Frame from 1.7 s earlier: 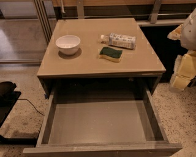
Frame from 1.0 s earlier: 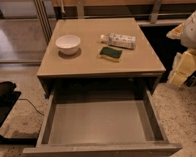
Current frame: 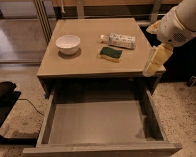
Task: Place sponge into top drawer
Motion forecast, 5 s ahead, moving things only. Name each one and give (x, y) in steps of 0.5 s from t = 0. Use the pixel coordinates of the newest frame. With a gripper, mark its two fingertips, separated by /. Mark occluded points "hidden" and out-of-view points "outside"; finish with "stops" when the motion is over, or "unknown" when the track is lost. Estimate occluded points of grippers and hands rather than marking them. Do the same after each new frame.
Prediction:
robot gripper with yellow fingers: (146, 75)/(147, 30) (134, 70)/(137, 29) (126, 68)/(130, 30) (119, 66)/(124, 32) (115, 64)/(122, 34) (112, 65)/(119, 38) (110, 66)/(118, 40) (109, 67)/(116, 43) (108, 65)/(115, 46) (107, 63)/(113, 50) (107, 62)/(113, 50)

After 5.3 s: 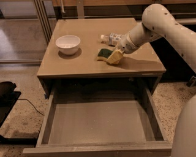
green and yellow sponge: (109, 56) (111, 57) (114, 58) (119, 60) (124, 69) (125, 85) (122, 100) (120, 100) (115, 100) (111, 102) (109, 106)
robot gripper with yellow fingers: (107, 62)/(113, 51) (109, 62)/(115, 51) (114, 64)/(119, 52) (119, 67)/(124, 52) (124, 76)/(129, 59) (125, 92)/(129, 76) (122, 106)/(126, 92) (120, 107)/(125, 92) (114, 107)/(120, 93) (109, 108)/(116, 95) (107, 112)/(113, 99)

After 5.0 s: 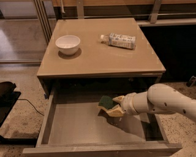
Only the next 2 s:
green and yellow sponge: (109, 106) (108, 108) (108, 108) (108, 109) (109, 112)
robot gripper with yellow fingers: (107, 112)/(113, 99) (106, 114)/(111, 102) (106, 114)/(111, 102) (106, 117)/(113, 100) (106, 125)/(118, 94)

